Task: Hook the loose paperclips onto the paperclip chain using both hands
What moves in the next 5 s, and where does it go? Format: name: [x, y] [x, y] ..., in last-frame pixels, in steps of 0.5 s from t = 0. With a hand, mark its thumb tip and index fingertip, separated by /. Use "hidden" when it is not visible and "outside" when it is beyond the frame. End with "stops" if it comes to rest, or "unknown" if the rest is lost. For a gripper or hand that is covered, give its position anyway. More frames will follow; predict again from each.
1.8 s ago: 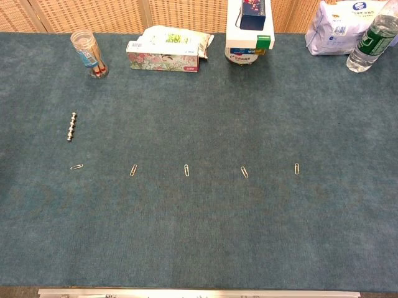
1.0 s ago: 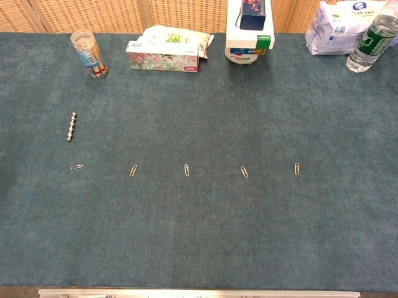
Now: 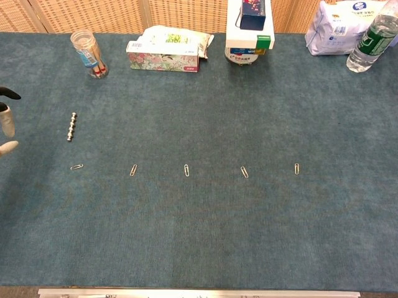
left robot hand: [17, 143]/[11, 135] [31, 133]/[47, 135] [49, 136]/[68, 136] [60, 136]/[77, 135] [58, 136]/[75, 135] [60, 139]/[76, 137] [47, 137]/[64, 134] [54, 138]/[70, 136] [55, 140]/[71, 137] [44, 135]/[61, 132] [48, 140]/[64, 137]

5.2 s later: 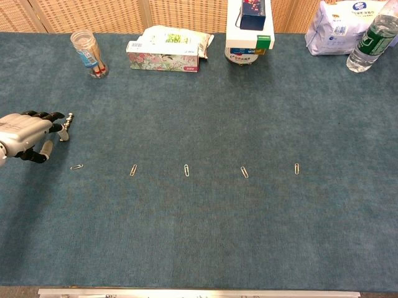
left robot hand: [50, 142]/[66, 139] [40, 140]/[56, 137] [35, 135]/[50, 132] [34, 132]/[49, 129] [40, 131]/[51, 122] [50, 132]/[52, 118] [55, 130]/[53, 121] [54, 133]/[53, 124] [54, 133]/[52, 125] [57, 130]/[54, 125] [56, 129]/[53, 125]

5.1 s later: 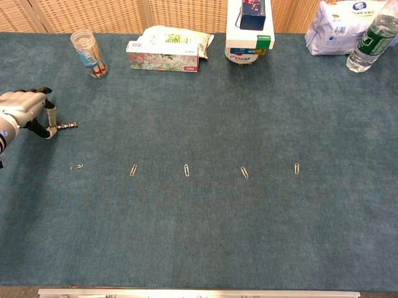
silver beaded magnetic rod: [62, 127] [61, 127] [60, 127] [59, 127] [58, 123] [54, 127] [47, 146] [47, 160] [59, 164] [64, 161] [79, 149]
metal paperclip: [76, 167] [76, 167] [76, 167] [76, 167] [76, 167] [76, 167] [76, 167] [76, 167] [76, 167] [77, 165] [91, 153]
left robot hand: [56, 129]/[53, 125] [55, 131]/[53, 127] [54, 132]/[51, 127] [54, 131]/[50, 126] [53, 127]/[49, 123] [48, 131]/[45, 126] [39, 150]/[37, 145] [40, 163]/[37, 159] [52, 167]/[50, 162] [58, 164]/[55, 160] [72, 152]/[70, 148]

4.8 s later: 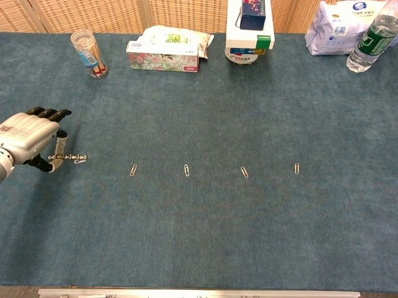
silver beaded magnetic rod: [68, 157] [97, 139] [135, 127] [162, 113] [180, 109] [198, 107] [198, 114] [197, 117] stops
metal paperclip: [80, 161] [109, 143] [146, 132] [172, 117] [188, 112] [206, 111] [206, 118] [205, 123] stops
left robot hand: [61, 160]/[58, 156] [91, 142]/[88, 137] [129, 131]/[126, 126] [155, 116]/[152, 112] [172, 111]/[169, 107] [190, 110]/[187, 106] [199, 106]/[204, 91] [190, 106]/[202, 81] [132, 98]/[146, 74] [56, 91]/[67, 67] outside

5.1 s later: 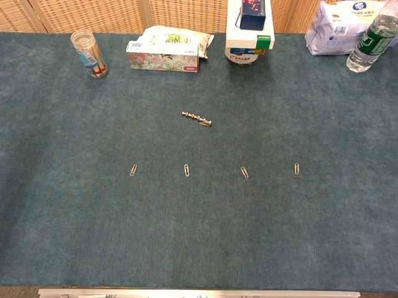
right robot hand: outside outside outside [371, 68]/[350, 68] [315, 71]/[298, 71] [265, 78]/[249, 82] [233, 84]/[219, 92] [210, 95]/[196, 104] [198, 104]/[186, 112] [197, 106]/[189, 115] [206, 102]/[203, 112]

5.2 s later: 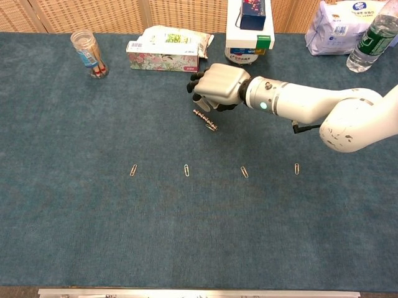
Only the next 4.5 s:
silver beaded magnetic rod: [205, 119] [205, 119] [206, 119] [206, 119] [208, 115] [212, 110] stops
metal paperclip: [210, 127] [210, 127] [210, 127] [211, 127] [208, 123] [203, 115] stops
right robot hand: [209, 101]/[208, 110] [200, 101]/[200, 112] [197, 105]/[199, 115] [198, 107]/[200, 116] [206, 103]/[208, 112] [220, 93]/[220, 101] [220, 84]/[218, 94] [228, 87]/[217, 83] [230, 107]/[208, 82] [225, 106]/[216, 95]

